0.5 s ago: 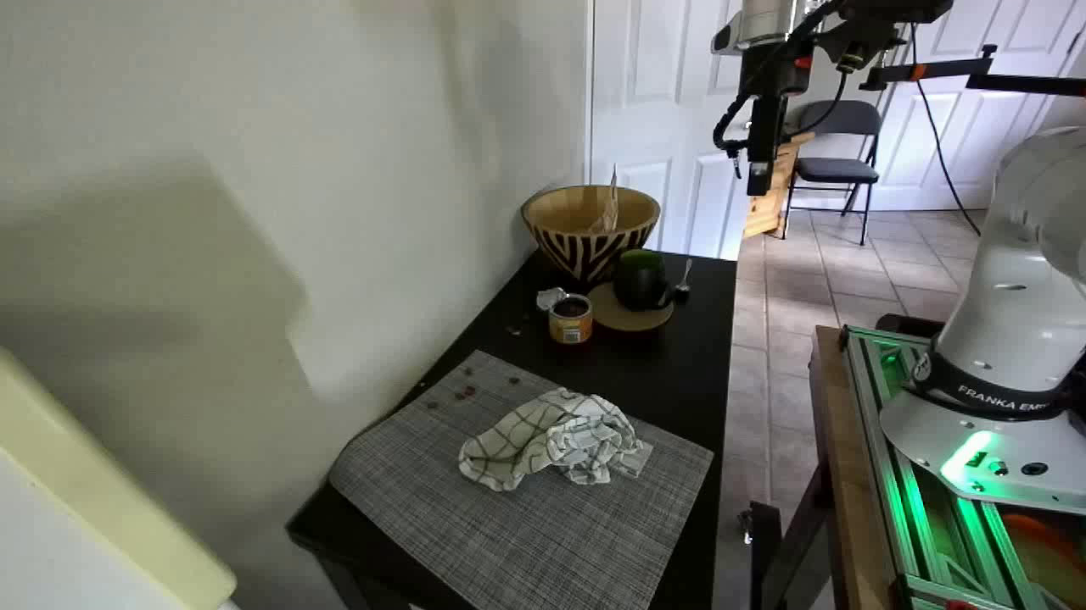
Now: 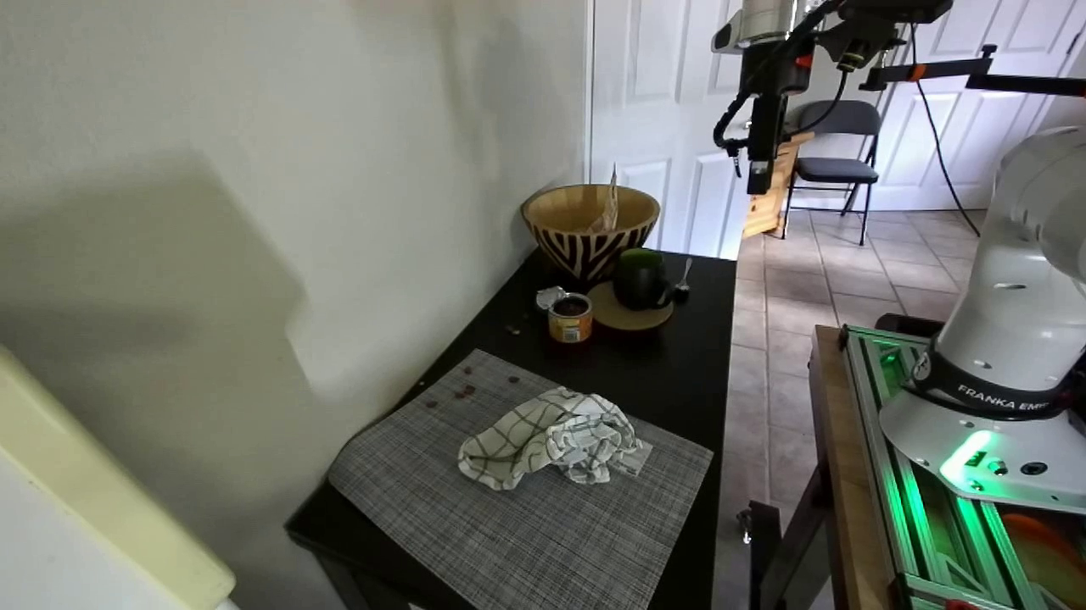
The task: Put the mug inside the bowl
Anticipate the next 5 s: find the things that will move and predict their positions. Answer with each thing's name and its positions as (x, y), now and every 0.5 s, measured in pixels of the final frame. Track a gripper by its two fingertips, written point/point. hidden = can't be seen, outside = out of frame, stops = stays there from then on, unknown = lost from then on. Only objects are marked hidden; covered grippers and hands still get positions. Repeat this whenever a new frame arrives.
dark round mug: (641, 280) (641, 280) (641, 280) (641, 280) (641, 280) (641, 280) (637, 280) (639, 280) (646, 266) (642, 242) (623, 189)
gripper: (761, 190)/(757, 197) (706, 189)/(687, 198) (696, 240)/(667, 255) (700, 267)/(670, 283) (684, 273)/(656, 289) (668, 282)/(648, 293) (659, 288)/(652, 292) (648, 274)/(648, 275) (660, 253)/(660, 253) (649, 221)/(649, 221) (625, 146)/(625, 146)

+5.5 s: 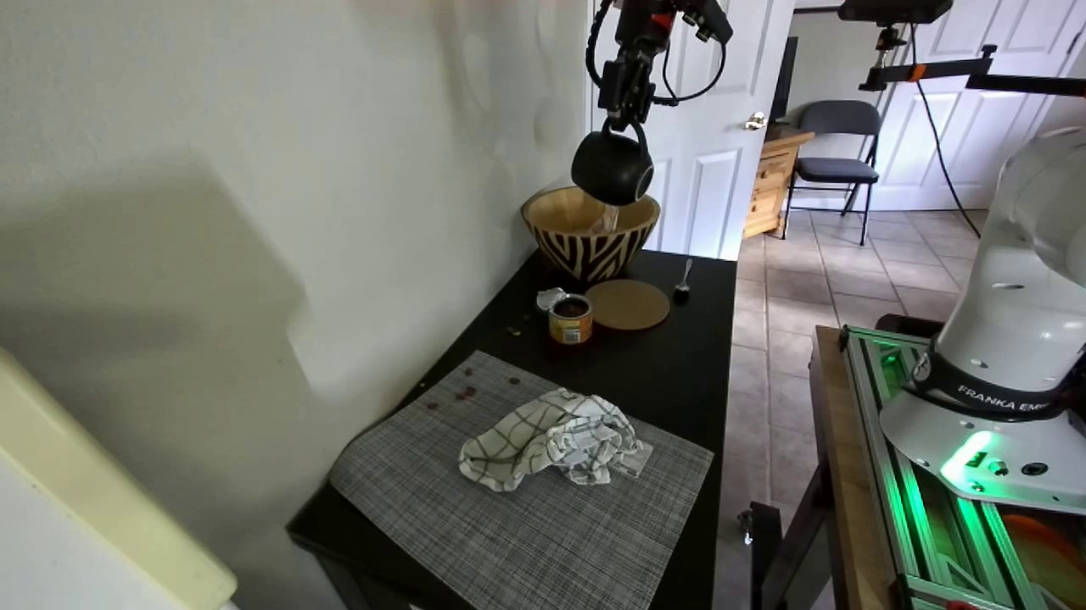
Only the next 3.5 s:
dark round mug: (613, 166) (589, 172) (568, 164) (581, 188) (593, 203) (593, 212) (580, 216) (577, 219)
white paper packet: (609, 205) (609, 205) (609, 205) (612, 206) (624, 212) (631, 215) (627, 212) (623, 208)
gripper: (617, 141)/(617, 141) (591, 153)/(591, 153) (567, 146)/(567, 146) (577, 170)/(577, 170) (590, 198)/(590, 198) (596, 193)/(581, 193) (620, 135)/(583, 137) (650, 96)/(615, 98)

